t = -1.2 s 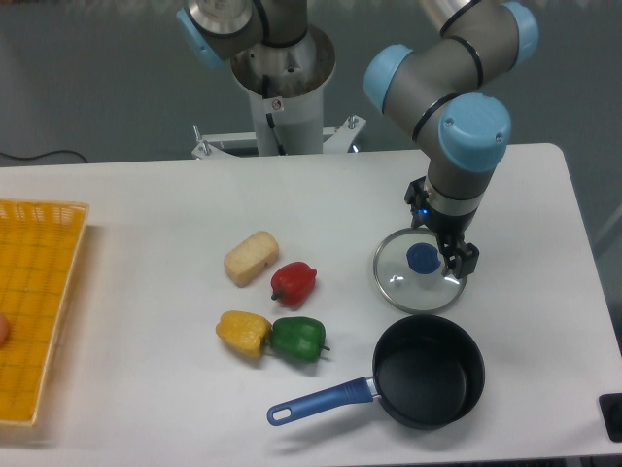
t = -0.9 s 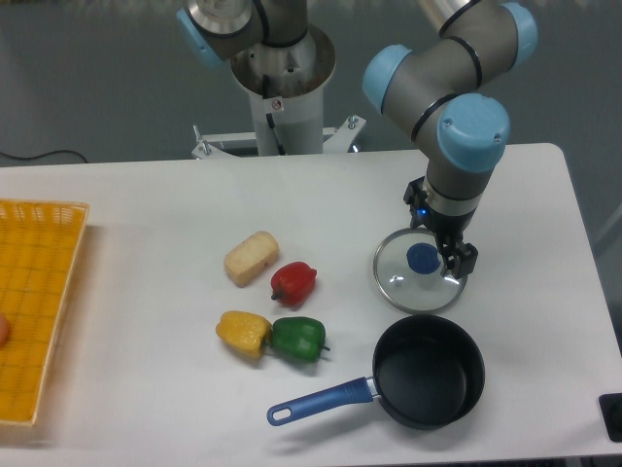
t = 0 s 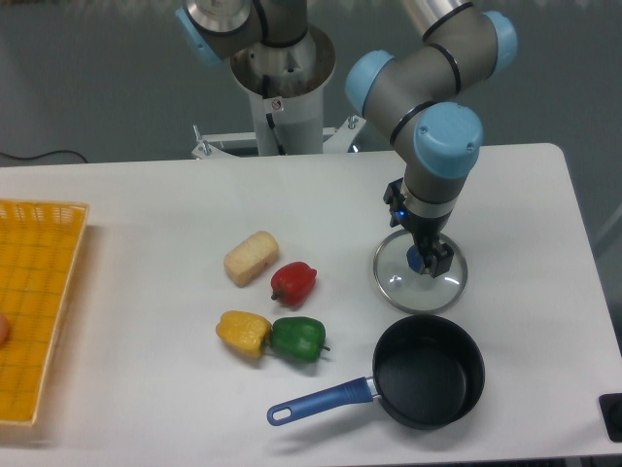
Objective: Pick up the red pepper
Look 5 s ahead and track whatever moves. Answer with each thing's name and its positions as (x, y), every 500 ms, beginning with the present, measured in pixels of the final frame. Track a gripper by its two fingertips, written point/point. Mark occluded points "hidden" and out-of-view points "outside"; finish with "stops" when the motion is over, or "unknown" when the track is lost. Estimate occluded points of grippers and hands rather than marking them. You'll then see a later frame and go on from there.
red pepper: (294, 282) (294, 282) (294, 282) (294, 282) (294, 282) (294, 282) (294, 282) (294, 285) (295, 287) (297, 286) (307, 282)
gripper: (422, 269)/(395, 226) (395, 268)/(363, 228) (368, 269)/(334, 233) (339, 283)/(305, 249) (330, 286)/(297, 252) (321, 290)/(288, 257) (316, 295)/(283, 261) (313, 294)/(287, 269) (308, 290)/(292, 275) (308, 289)/(294, 276) (319, 285)/(305, 272)

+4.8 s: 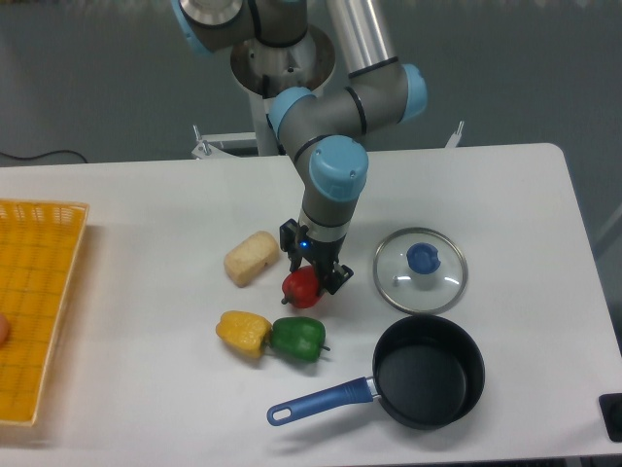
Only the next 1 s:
red pepper: (302, 285) (314, 278) (329, 270)
gripper: (314, 289)/(300, 276) (327, 281)/(312, 268) (343, 273)/(329, 259)

